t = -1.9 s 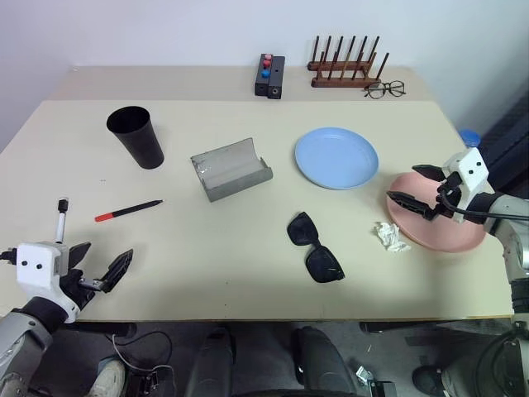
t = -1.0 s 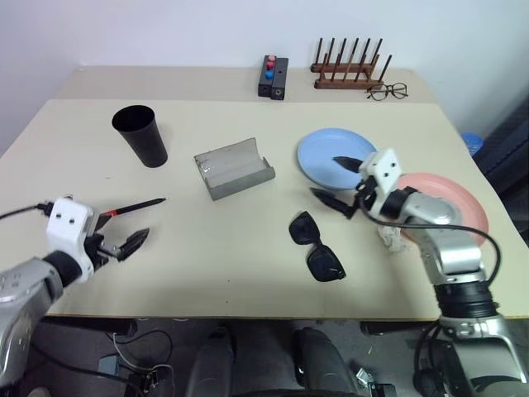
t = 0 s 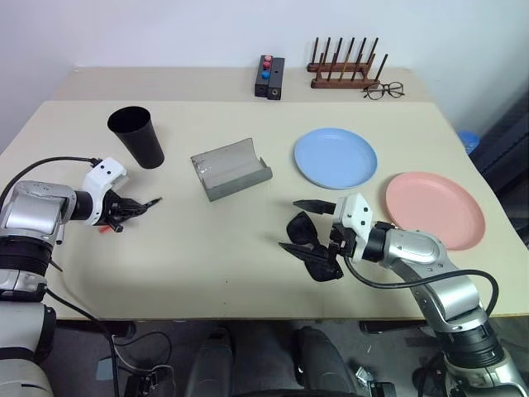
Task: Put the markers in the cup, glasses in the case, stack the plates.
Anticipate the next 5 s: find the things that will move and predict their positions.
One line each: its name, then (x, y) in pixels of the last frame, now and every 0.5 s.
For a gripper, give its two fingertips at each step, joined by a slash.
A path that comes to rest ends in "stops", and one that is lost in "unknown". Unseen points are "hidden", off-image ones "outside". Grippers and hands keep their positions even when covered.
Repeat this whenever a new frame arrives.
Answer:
black marker with red cap: (130, 214) (113, 108) (94, 68) hidden hidden hidden hidden hidden hidden hidden hidden
white marker with black cap: (62, 221) hidden hidden hidden (62, 221) (62, 221) (62, 221) (60, 220) (82, 125) (112, 68) (125, 93)
left gripper: (141, 205)/(148, 208) (114, 96)/(121, 100) (94, 60)/(104, 61) (110, 78)/(125, 74) (126, 96)/(146, 86) (50, 153)/(70, 151) (45, 204)/(66, 207) (55, 217)/(65, 219) (80, 127)/(88, 128) (109, 71)/(117, 71) (119, 87)/(126, 86)
right gripper: (293, 203)/(278, 242) (283, 185)/(267, 226) (274, 172)/(255, 212) (270, 173)/(250, 213) (265, 173)/(245, 213) (262, 176)/(242, 218) (261, 179)/(243, 220) (261, 183)/(244, 224) (269, 154)/(245, 191) (276, 134)/(248, 168) (278, 134)/(248, 168)

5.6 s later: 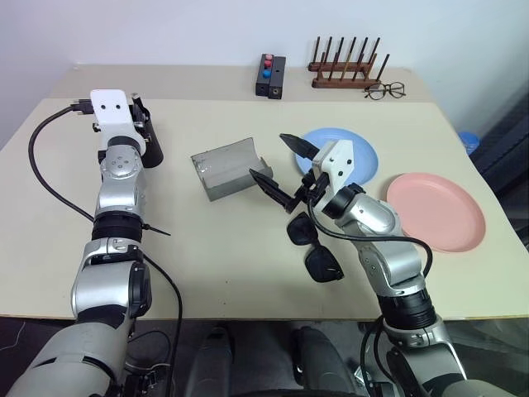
white marker with black cap: (141, 122) (141, 138) stops
grey glasses case: (231, 170) (231, 170) (232, 170) (232, 172) (223, 208) (225, 222) (224, 220) stops
black sunglasses: (315, 246) (315, 246) (315, 246) (315, 246) (315, 246) (315, 246) (315, 246) (315, 246) (325, 244) (334, 232) (325, 226)
left gripper: (130, 106)/(138, 104) (129, 99)/(148, 100) (221, 159)/(239, 182) (226, 187)/(237, 201) (207, 226)/(214, 237) (216, 234)/(216, 251) (208, 241)/(210, 263) (196, 254)/(202, 278) (213, 250)/(221, 273) (229, 259)/(236, 283) (221, 250)/(228, 273)
right gripper: (279, 135)/(249, 169) (279, 137)/(250, 172) (287, 157)/(265, 196) (300, 201)/(290, 245) (300, 203)/(290, 246) (305, 207)/(296, 249) (318, 215)/(306, 248) (325, 223)/(309, 247) (337, 221)/(318, 245) (337, 222)/(332, 231) (327, 218)/(322, 226)

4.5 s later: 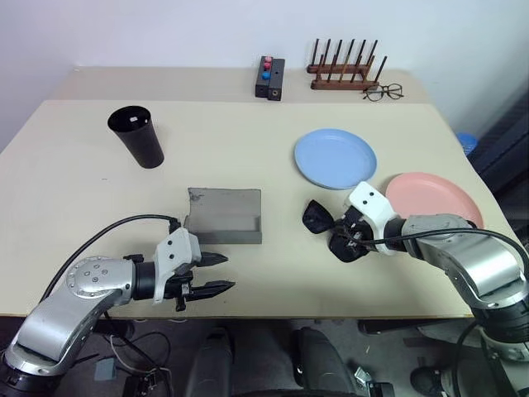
grey glasses case: (223, 217) (223, 217) (223, 217) (222, 217) (220, 218) (221, 219) (221, 219) (217, 232) (217, 242) stops
black sunglasses: (334, 232) (325, 226) (280, 212) (219, 210) (219, 221) (220, 223) (220, 223) (218, 228) hidden hidden hidden
blue plate: (336, 158) (336, 158) (336, 158) (336, 158) (336, 158) (336, 158) (336, 158) (336, 158) (336, 158) (341, 153) (356, 136)
left gripper: (229, 259)/(236, 283) (221, 250)/(228, 273) (188, 242)/(199, 262) (161, 242)/(174, 259) (161, 242)/(173, 258) (172, 217)/(183, 228) (212, 158)/(215, 161) (225, 201)/(227, 205) (221, 225)/(223, 230) (241, 219)/(243, 223) (263, 209)/(264, 213)
right gripper: (337, 222)/(332, 231) (327, 218)/(322, 226) (283, 209)/(278, 215) (225, 205)/(220, 212) (222, 206)/(217, 218) (226, 192)/(224, 215) (260, 213)/(260, 238) (279, 208)/(278, 235) (299, 187)/(293, 209) (324, 179)/(318, 194) (357, 165)/(351, 175)

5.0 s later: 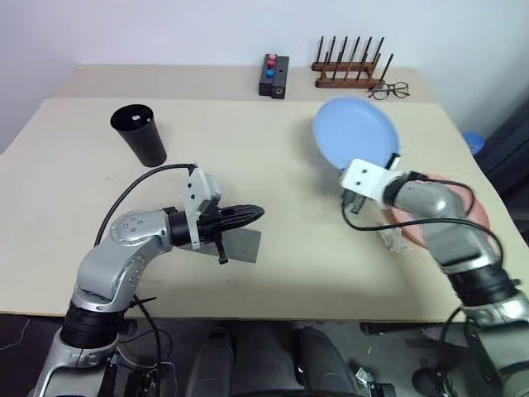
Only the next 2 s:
blue plate: (356, 136) (455, 191) (447, 213) stops
crumpled white tissue: (392, 237) (392, 237) (398, 239) (398, 239) (409, 192)
left gripper: (263, 209)/(264, 213) (288, 218)/(289, 222) (283, 221)/(286, 224) (278, 220)/(280, 223) (273, 213)/(275, 217)
right gripper: (357, 165)/(351, 175) (442, 219)/(436, 228) (412, 213)/(399, 239) (402, 236)/(395, 246) (418, 194)/(412, 201)

